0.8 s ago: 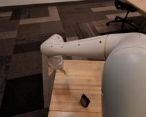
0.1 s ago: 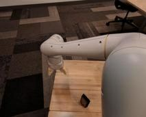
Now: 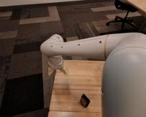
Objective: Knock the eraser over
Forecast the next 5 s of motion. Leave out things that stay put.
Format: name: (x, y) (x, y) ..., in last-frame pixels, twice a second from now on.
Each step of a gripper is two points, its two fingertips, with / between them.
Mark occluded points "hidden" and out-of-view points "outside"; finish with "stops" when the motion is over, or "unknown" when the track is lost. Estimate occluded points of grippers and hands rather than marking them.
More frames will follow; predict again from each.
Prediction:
robot's right gripper: (51, 77)/(65, 75) (51, 77)/(65, 75) (51, 77)/(65, 75) (51, 77)/(65, 75) (51, 77)/(65, 75) (51, 77)/(65, 75) (51, 77)/(65, 75) (51, 78)/(65, 76) (49, 83)/(63, 81) (52, 92)/(67, 88) (58, 96)/(73, 92)

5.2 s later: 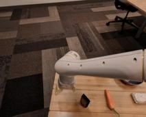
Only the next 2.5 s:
black rectangular eraser: (85, 101) (85, 101) (85, 101) (85, 101) (89, 99) (92, 97)
robot's right gripper: (58, 96)/(73, 92) (58, 96)/(73, 92) (56, 98)/(73, 96) (63, 103)/(79, 102) (72, 102)/(89, 102) (72, 101)/(87, 100)

